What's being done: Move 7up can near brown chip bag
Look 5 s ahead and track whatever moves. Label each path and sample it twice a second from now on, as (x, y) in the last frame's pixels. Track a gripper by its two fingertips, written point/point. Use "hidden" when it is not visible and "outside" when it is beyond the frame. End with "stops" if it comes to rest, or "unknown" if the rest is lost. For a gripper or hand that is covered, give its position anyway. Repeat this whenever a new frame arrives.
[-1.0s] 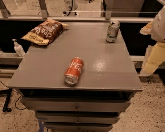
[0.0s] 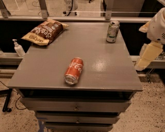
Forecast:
green and silver 7up can: (113, 32) (113, 32) (113, 32) (113, 32) (113, 32) (112, 32) (111, 32) (110, 28) (108, 18) (102, 18) (92, 19)
robot gripper with yellow fingers: (137, 69)/(139, 30) (131, 59)/(140, 26) (123, 49)/(138, 23) (118, 44)/(133, 23) (112, 38)/(128, 23) (110, 36)/(122, 24) (109, 34)/(117, 25) (107, 29)/(113, 22) (105, 20)/(111, 11) (100, 20)/(106, 12) (89, 20)/(95, 12)

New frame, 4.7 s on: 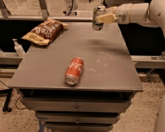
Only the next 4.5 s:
green and silver 7up can: (99, 18) (88, 20) (80, 22) (73, 25) (69, 26) (65, 28) (63, 29) (62, 29) (61, 30) (60, 30)
robot gripper with yellow fingers: (96, 19)/(102, 11) (85, 21)/(91, 13) (76, 23)/(82, 16) (70, 25)/(75, 18) (65, 26)/(71, 19) (61, 27)/(66, 20) (59, 28)/(65, 21) (57, 30)/(66, 21) (56, 31)/(66, 21) (63, 31)/(77, 18)

